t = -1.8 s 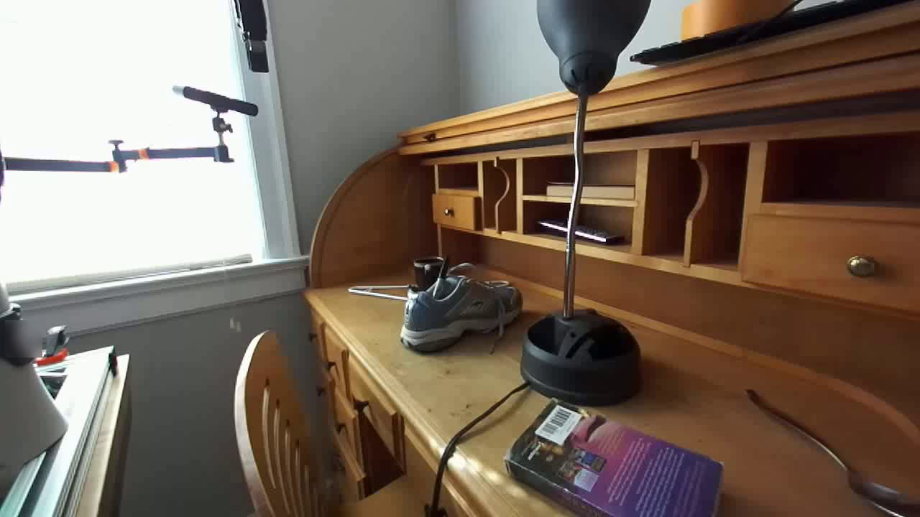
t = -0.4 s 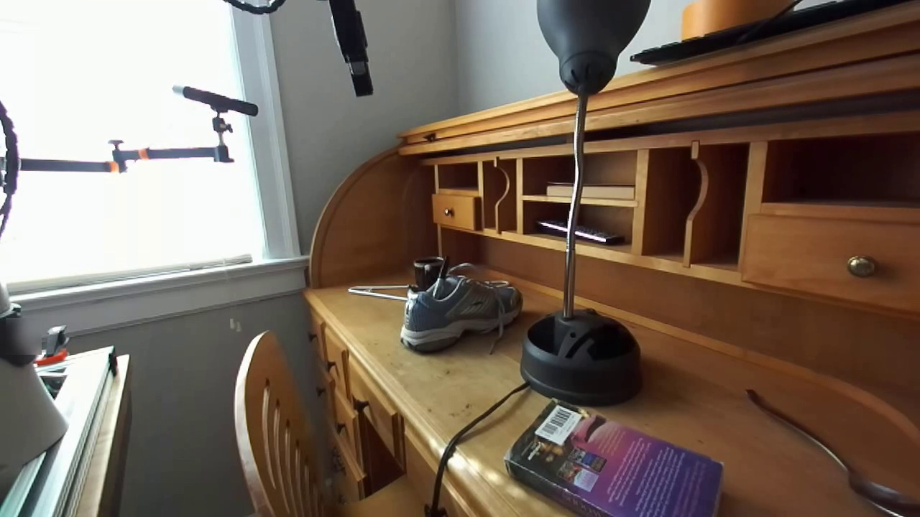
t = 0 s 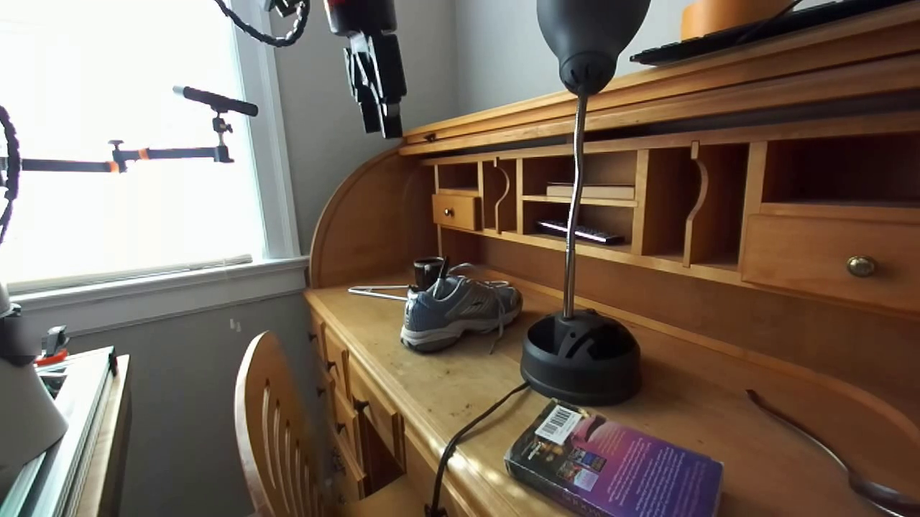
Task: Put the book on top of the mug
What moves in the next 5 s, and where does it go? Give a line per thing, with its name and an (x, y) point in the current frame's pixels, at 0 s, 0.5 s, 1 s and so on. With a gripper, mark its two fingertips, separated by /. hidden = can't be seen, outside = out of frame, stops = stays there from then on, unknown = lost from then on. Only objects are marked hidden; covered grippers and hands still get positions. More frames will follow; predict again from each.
purple paperback book: (614, 464) (614, 464) (614, 464) (614, 464) (614, 464) (614, 464) (614, 464) (614, 464) (620, 469) (629, 476) (628, 474)
gripper: (395, 139)/(374, 134) (451, 205)/(420, 193) (474, 241)/(441, 226) (471, 265)/(441, 248) (488, 336)/(459, 311) (542, 391)/(505, 360) (585, 424)/(540, 389) (595, 420)/(550, 385) (598, 439)/(552, 401) (603, 441)/(576, 420) (600, 435)/(592, 428)

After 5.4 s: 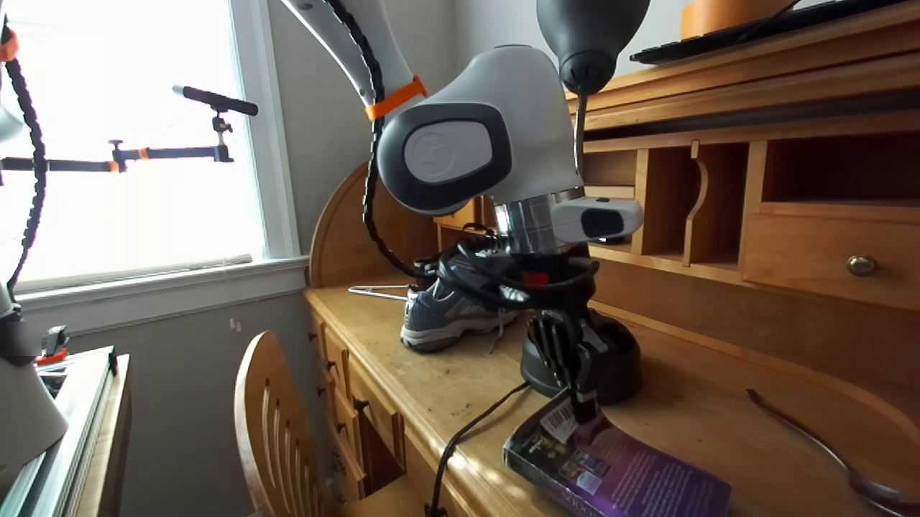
purple paperback book: (615, 465) (585, 434) (542, 396) (510, 341) (477, 286) (453, 258) (432, 235) (406, 216) (384, 211) (365, 214) (356, 216)
gripper: (587, 420)/(580, 414) (572, 375)/(565, 370) (544, 327)/(538, 323) (514, 285)/(509, 281) (487, 235)/(483, 232) (470, 201)/(467, 200) (451, 180)/(447, 180) (424, 160)/(419, 160) (396, 155)/(392, 155) (375, 162)/(370, 161) (378, 170)/(373, 168)

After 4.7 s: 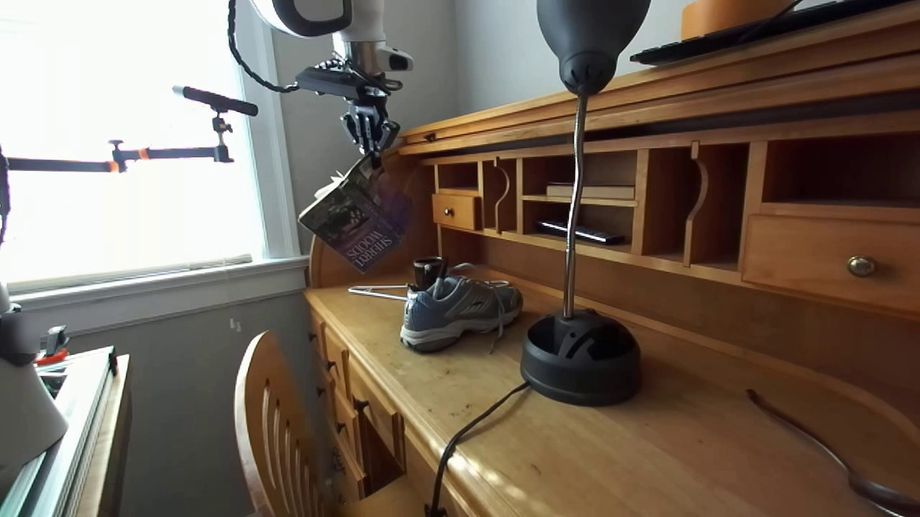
purple paperback book: (356, 215) (355, 217) (355, 217) (364, 217) (384, 215) (387, 216) (390, 218) (393, 220) (400, 226) (406, 232) (409, 236)
gripper: (377, 168)/(372, 167) (378, 170)/(373, 168) (378, 170)/(373, 168) (381, 168)/(376, 167) (392, 167)/(386, 167) (387, 164)/(381, 165) (388, 165)/(382, 165) (393, 172)/(388, 173) (402, 179)/(396, 179) (410, 187)/(405, 188) (408, 202)/(403, 203)

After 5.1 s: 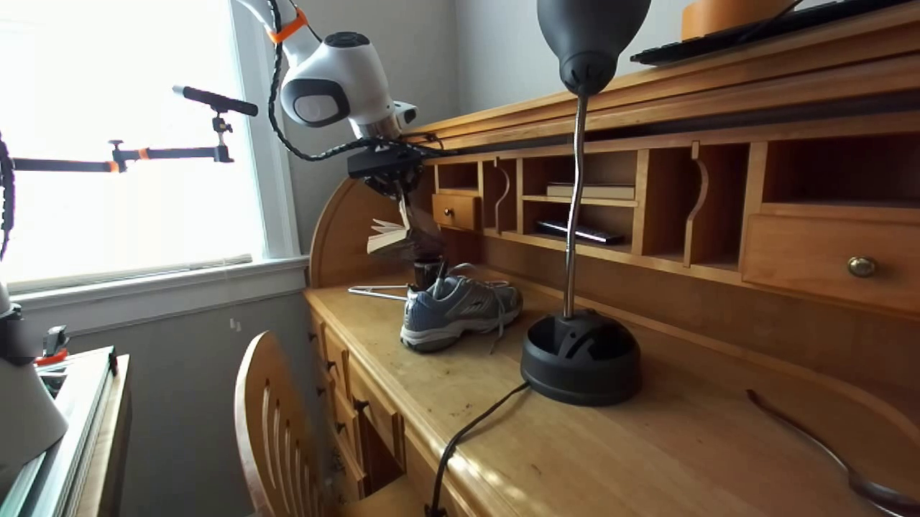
purple paperback book: (410, 237) (412, 240) (414, 243) (416, 246) (418, 248) (420, 250) (423, 252) stops
gripper: (408, 204)/(403, 205) (407, 210)/(402, 212) (407, 218)/(402, 219) (406, 227)/(400, 228) (405, 229)/(400, 230) (406, 231)/(401, 233) (409, 233)/(403, 235) stops

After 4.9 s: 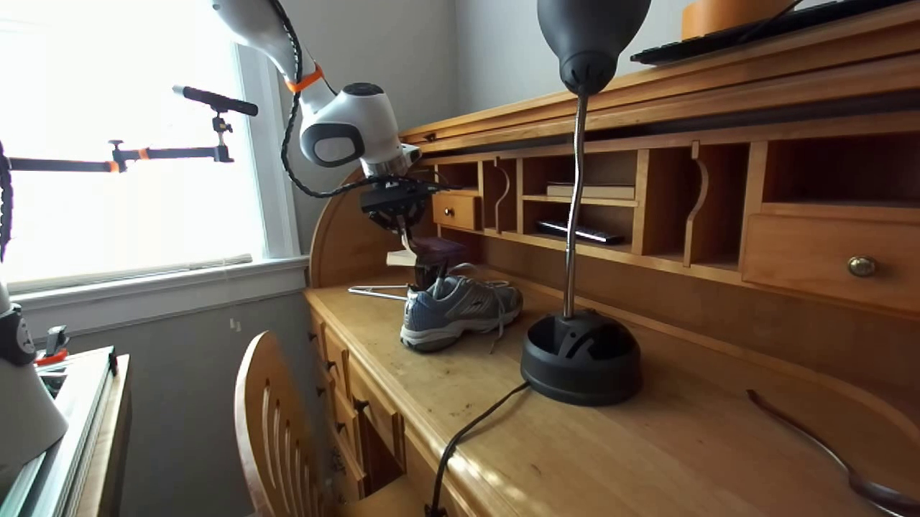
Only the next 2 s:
gripper: (410, 237)/(403, 238) (420, 232)/(394, 238) (418, 227)/(383, 233) (409, 213)/(374, 213) (393, 202)/(362, 199)

